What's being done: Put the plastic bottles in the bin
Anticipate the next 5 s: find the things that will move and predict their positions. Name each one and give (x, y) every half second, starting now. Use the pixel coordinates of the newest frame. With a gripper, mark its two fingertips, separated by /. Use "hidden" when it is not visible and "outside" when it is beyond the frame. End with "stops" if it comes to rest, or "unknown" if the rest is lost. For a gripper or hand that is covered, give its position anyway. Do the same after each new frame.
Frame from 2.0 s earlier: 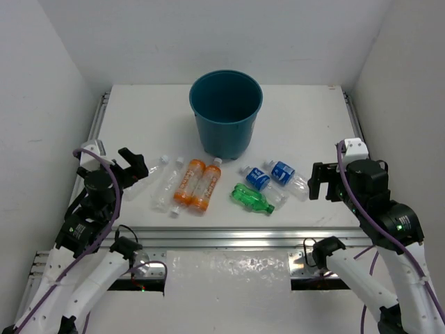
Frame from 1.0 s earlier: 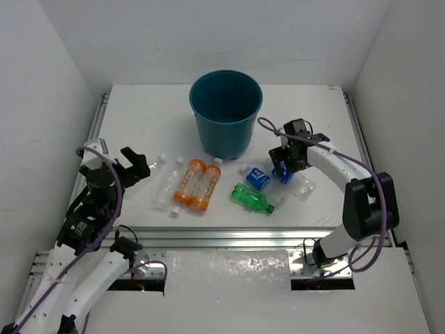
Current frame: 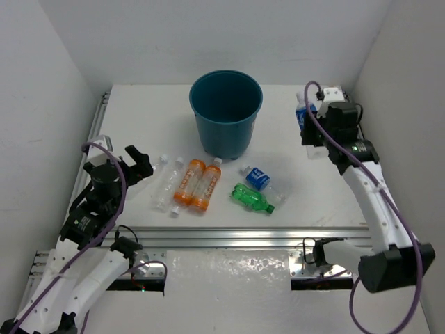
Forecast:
blue-label water bottle: (308, 125) (253, 73) (219, 102) (239, 115) (228, 107) hidden hidden hidden hidden hidden (232, 120)
blue-label water bottle: (264, 184) (264, 184) (264, 184) (264, 184) (266, 183) (277, 170) (271, 152) (258, 148) (239, 129) (204, 79) (225, 93)
robot's left gripper: (122, 165)/(147, 155) (122, 165)/(148, 155) (123, 165)/(149, 156) (124, 165)/(150, 156) (124, 165)/(150, 156) (125, 165)/(151, 156) (180, 157)/(200, 157) (244, 168)/(258, 179) (262, 149)/(265, 152) (192, 66)/(204, 62) (201, 73)/(226, 69)
robot's right gripper: (303, 132)/(318, 131) (249, 79)/(258, 73) (231, 88)/(248, 77) (271, 173)/(292, 165) (272, 193)/(288, 187) (278, 193)/(289, 189) (275, 171)/(286, 167) (257, 181)/(260, 172) (257, 189)/(258, 177) (262, 182)/(278, 171) (254, 197)/(271, 188)

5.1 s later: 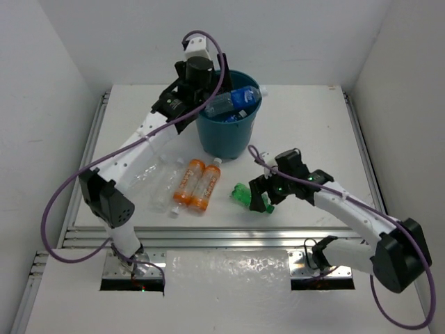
blue-label water bottle: (234, 101) (236, 119) (236, 119) stops
green plastic bottle: (252, 199) (252, 199) (252, 198) (248, 178) (247, 181) (240, 147) (227, 89) (229, 94) (214, 113) (222, 111) (222, 111)
robot's left gripper: (200, 78)/(225, 73) (161, 114)/(187, 110) (181, 148)/(203, 149) (227, 175)/(240, 186) (242, 173)/(253, 183) (243, 162)/(252, 168) (208, 68)/(224, 66) (213, 68)/(237, 66) (127, 112)/(154, 101) (126, 164)/(150, 156) (134, 172)/(156, 166)
robot's right gripper: (251, 207)/(267, 196) (251, 207)/(268, 195) (251, 206)/(262, 198) (247, 193)/(257, 183) (243, 198)/(251, 186) (246, 198)/(259, 178) (263, 195)/(281, 177) (268, 199)/(287, 182) (268, 199)/(289, 185) (262, 212)/(278, 194) (263, 221)/(276, 201)

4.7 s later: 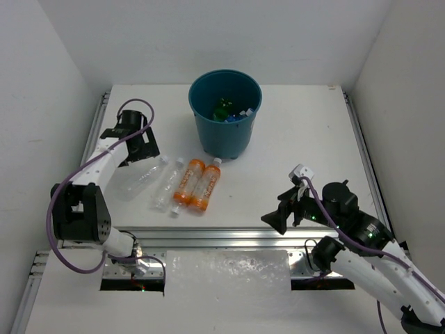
clear plastic bottle: (145, 178) (142, 178) (141, 177) (147, 140) (180, 141) (203, 145) (217, 106) (221, 82) (219, 94) (218, 111) (218, 111)
robot's left gripper: (129, 164)/(152, 156) (133, 175)/(155, 169) (133, 180)/(142, 178) (135, 136)/(146, 132) (201, 147)/(207, 147) (213, 151)/(216, 154) (131, 109)/(152, 94) (144, 150)/(171, 143) (157, 162)/(183, 159) (155, 172)/(177, 170) (158, 183)/(172, 182)
robot's right gripper: (262, 217)/(276, 199) (263, 221)/(276, 201) (262, 221)/(274, 201) (249, 217)/(260, 199) (218, 175)/(226, 161) (196, 180)/(198, 175) (201, 146)/(208, 139) (221, 101)/(231, 96) (225, 99)/(249, 87) (248, 138)/(270, 123) (247, 157)/(266, 140)

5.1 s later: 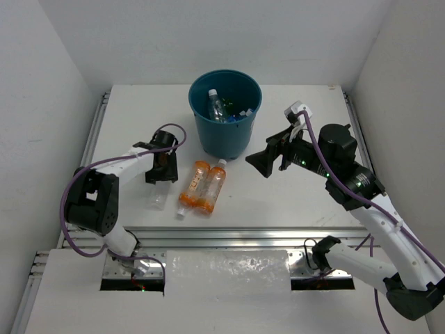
clear plastic bottle: (163, 183) (177, 159) (190, 143) (200, 145) (214, 120) (219, 94) (214, 98) (211, 106) stops
orange-label bottle: (193, 188) (190, 187) (188, 186) (188, 186) (188, 186) (188, 185) (187, 185) (182, 185) (185, 170) (196, 159) (208, 147)
robot's left gripper: (157, 183)/(170, 182) (150, 160)/(164, 156) (189, 149)/(198, 149) (199, 152)/(205, 154) (176, 130)/(194, 125) (148, 150)/(172, 140) (170, 169)/(194, 165) (185, 179)/(190, 178) (178, 152)/(184, 150) (202, 158)/(206, 158) (164, 136)/(183, 128)
robot's right gripper: (247, 157)/(265, 140) (230, 184)/(241, 168) (190, 192)/(200, 175) (186, 173)/(202, 157) (195, 160)/(203, 151) (219, 84)/(230, 78) (222, 95)/(245, 82) (238, 142)/(259, 127) (203, 196)/(214, 179) (186, 178)/(197, 164) (197, 162)/(203, 156)

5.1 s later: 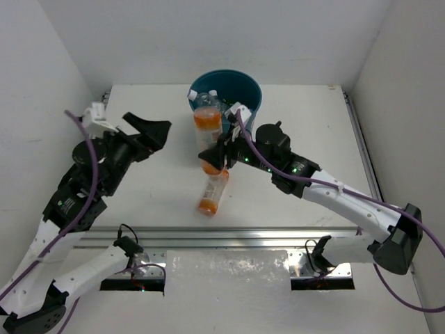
orange-label bottle: (209, 144) (232, 72) (226, 100) stops
orange-label bottle: (215, 189) (215, 189) (215, 189) (215, 189) (233, 177) (251, 175) (257, 177) (252, 175) (257, 171) (250, 109) (235, 82)
robot's left gripper: (152, 134)/(172, 123) (163, 155)/(188, 150) (191, 173)/(214, 174) (205, 183)/(226, 185) (220, 183)/(228, 184) (258, 172)/(263, 175) (259, 173)/(263, 176) (257, 173)/(261, 176) (258, 169)/(269, 180) (150, 137)/(175, 125) (159, 157)/(187, 153)
robot's right gripper: (201, 153)/(207, 146) (225, 74)/(235, 71) (227, 83)/(252, 73) (260, 152)/(282, 141) (253, 195)/(267, 182) (246, 198)/(254, 187) (255, 193)/(265, 181) (253, 207)/(255, 186) (246, 189)/(246, 186) (242, 123)/(248, 118) (232, 84)/(240, 79)

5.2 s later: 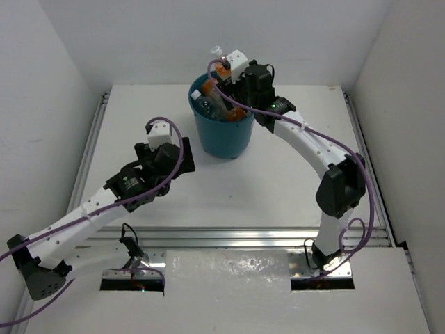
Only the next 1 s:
robot's left gripper: (159, 158)/(187, 154) (134, 145)/(159, 134) (112, 149)/(139, 136)
robot's right gripper: (225, 93)/(247, 80) (243, 94)/(269, 81) (298, 160)/(328, 155)

